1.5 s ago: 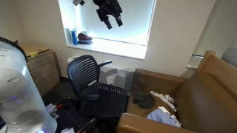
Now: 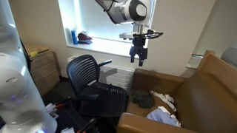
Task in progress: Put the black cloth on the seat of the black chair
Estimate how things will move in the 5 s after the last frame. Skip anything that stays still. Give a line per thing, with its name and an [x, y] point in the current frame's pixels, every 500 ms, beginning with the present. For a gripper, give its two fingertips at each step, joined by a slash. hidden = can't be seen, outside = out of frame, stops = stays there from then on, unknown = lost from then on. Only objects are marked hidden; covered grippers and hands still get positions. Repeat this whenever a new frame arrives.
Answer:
gripper: [141, 66]/[133, 63] [147, 73]/[142, 71] [142, 71]/[139, 68] [149, 82]/[146, 79] [152, 86]/[149, 83] [149, 84]/[145, 81] [146, 96]/[143, 93] [141, 98]/[137, 96] [146, 97]/[142, 93] [144, 101]/[141, 96] [146, 100]/[144, 95]

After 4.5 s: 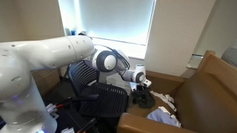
gripper: [143, 102]/[141, 96] [147, 100]/[144, 95] [143, 104]/[140, 99] [137, 104]/[134, 98] [142, 103]/[139, 97] [142, 104]/[140, 98] [143, 101]/[141, 95] [145, 101]/[142, 94] [142, 104]/[139, 98] [138, 105]/[135, 99] [141, 103]/[138, 97]

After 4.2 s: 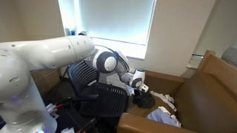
black cloth: [143, 99] [143, 99] [143, 99] [143, 99] [143, 98] [138, 95] [128, 90] [116, 87] [107, 93] [104, 94] [101, 95]
gripper: [138, 105]/[135, 99] [140, 103]/[137, 97] [141, 103]/[138, 99] [140, 103]/[139, 101] [135, 99]/[135, 98] [131, 83]/[131, 83] [118, 73]/[118, 73] [101, 67]/[101, 67] [87, 73]/[86, 73] [79, 78]/[79, 78] [75, 70]/[75, 70]

